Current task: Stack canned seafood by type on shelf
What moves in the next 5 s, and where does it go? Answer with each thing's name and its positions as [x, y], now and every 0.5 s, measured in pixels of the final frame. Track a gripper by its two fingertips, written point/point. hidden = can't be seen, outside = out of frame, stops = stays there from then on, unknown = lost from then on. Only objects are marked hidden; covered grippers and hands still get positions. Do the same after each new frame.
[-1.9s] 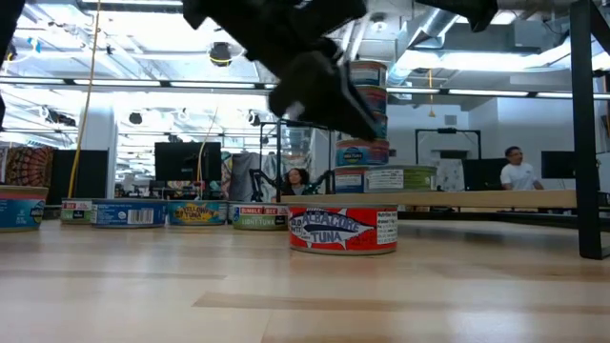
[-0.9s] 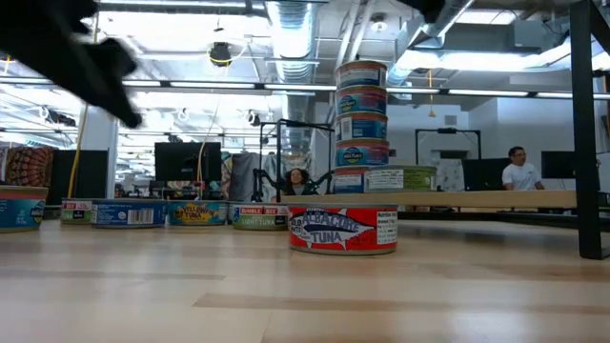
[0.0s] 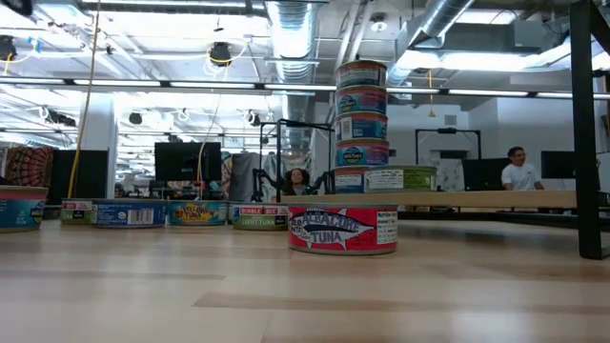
blue and pink salmon can: [13, 209] [13, 209] [68, 211] [108, 212] [126, 212] [152, 212] [149, 200] [145, 192] [154, 192] [158, 192] [168, 192]
robot's left gripper: outside outside [44, 185]/[32, 197] [160, 115]/[150, 113] [109, 177]/[73, 196] [134, 199]/[119, 216] [123, 219]/[122, 220] [103, 223]/[103, 223] [106, 130]/[97, 127] [168, 143]/[145, 134] [186, 173]/[168, 176]
robot's right gripper: outside outside outside outside outside outside outside outside outside/[323, 10] outside/[349, 3] outside

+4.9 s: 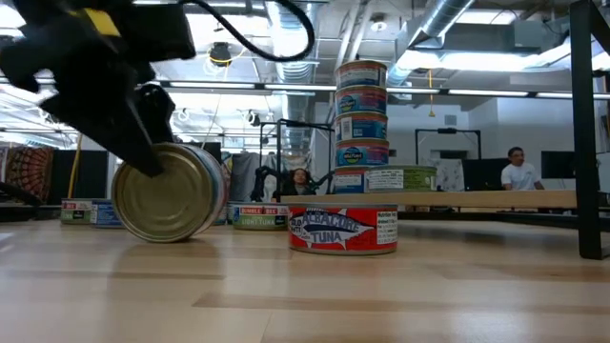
blue and pink salmon can: [170, 192] [161, 192] [227, 100] [288, 21] [325, 7] [347, 30] [363, 39] [362, 38] [359, 45] [359, 44] [362, 40]
robot's left gripper: [183, 172]/[163, 175] [190, 166]/[175, 170] [245, 93]/[237, 103] outside outside [336, 3]/[339, 18] [358, 19]/[360, 32] [356, 18]/[355, 34] [354, 26]/[352, 42] [356, 24]/[353, 41] [358, 22]/[354, 37]

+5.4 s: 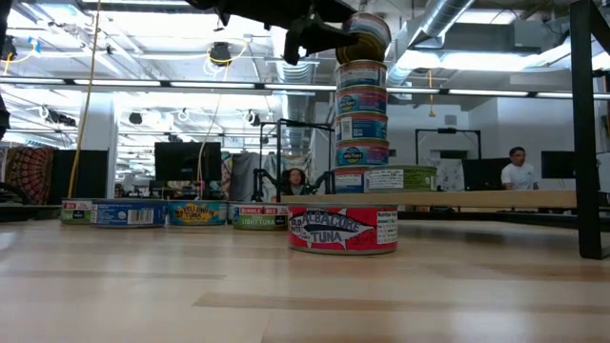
robot's left gripper: [359, 19]/[354, 40] [355, 27]/[352, 44] [351, 37]/[349, 54] [347, 45]/[345, 61] [347, 42]/[345, 59] [340, 38]/[336, 57] [319, 28]/[319, 32] [245, 135]/[225, 132] [247, 139]/[225, 134] [240, 141]/[219, 124] [225, 136]/[201, 117]
robot's right gripper: outside outside [418, 8]/[435, 14] [416, 15]/[433, 20] [416, 15]/[433, 19] [416, 15]/[433, 19] [417, 19]/[433, 23] [384, 24]/[393, 36] [376, 101]/[376, 110] [400, 177]/[386, 173] [337, 207]/[334, 192]

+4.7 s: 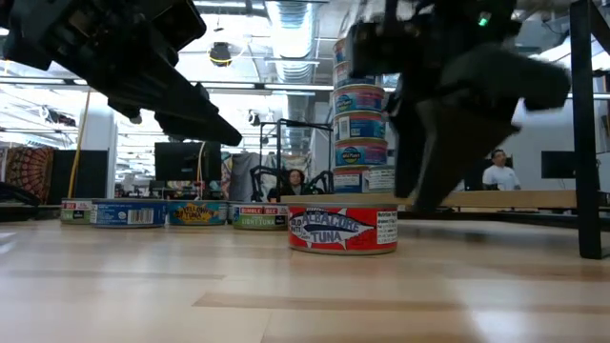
red albacore tuna can: [343, 229] [327, 228] [310, 227] [299, 226] [307, 227] [315, 228] [318, 228] [288, 230] [249, 232] [238, 232] [240, 221]
robot's left gripper: [240, 142]/[220, 122] [198, 148]/[174, 135] [231, 174]/[208, 168] [243, 182]/[220, 189] [242, 170]/[213, 185] [240, 163]/[213, 169] [238, 169]/[211, 173] [237, 172]/[210, 177] [222, 173]/[180, 175] [221, 163]/[180, 157] [214, 168]/[169, 159]
robot's right gripper: [414, 212]/[395, 197] [321, 164]/[324, 155] [320, 180]/[311, 158] [314, 191]/[302, 168] [295, 187]/[303, 184] [338, 183]/[341, 185] [361, 202]/[365, 201] [350, 229]/[356, 226] [275, 180]/[281, 182] [291, 179]/[296, 182] [299, 222]/[304, 220]

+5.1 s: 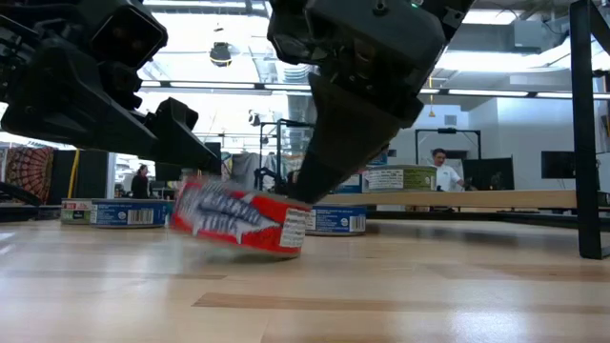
red albacore tuna can: [240, 218] [263, 189] [263, 189] [280, 189] [307, 188] [311, 189] [313, 188] [317, 174] [374, 103] [397, 106] [403, 130]
robot's left gripper: [212, 168]/[164, 158] [208, 137]/[165, 124] [198, 131]/[154, 116] [205, 129]/[162, 111] [204, 135]/[167, 115] [204, 134]/[163, 114] [200, 134]/[156, 113] [208, 134]/[174, 116] stops
robot's right gripper: [304, 225]/[309, 223] [313, 248]/[318, 244] [350, 223]/[350, 219] [333, 107]/[351, 148] [284, 81]/[316, 125] [311, 152]/[332, 163] [305, 151]/[301, 149] [325, 164]/[317, 160] [382, 59]/[377, 52] [402, 107]/[400, 92] [404, 123]/[403, 106]

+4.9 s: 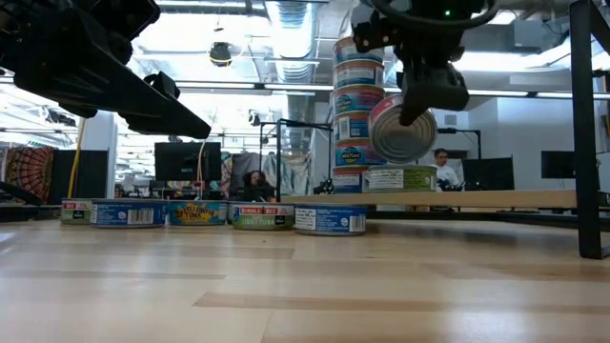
red albacore tuna can: [402, 129] [405, 136] [401, 151] stops
robot's left gripper: [208, 134]/[175, 117] [208, 134]/[175, 116] [206, 137]/[173, 118] [206, 139]/[172, 121] [202, 169]/[180, 173] [186, 142]/[169, 138] [187, 114]/[172, 98] [185, 99]/[164, 75] [178, 79]/[151, 46] [180, 82]/[154, 51] [179, 88]/[154, 58]
robot's right gripper: [403, 121]/[402, 104] [410, 137]/[409, 119] [414, 150]/[410, 123] [415, 141]/[410, 114] [346, 143]/[349, 125] [315, 198]/[321, 173] [306, 194]/[303, 165] [296, 199]/[287, 168] [293, 207]/[283, 176] [311, 195]/[299, 162] [329, 211]/[317, 180]

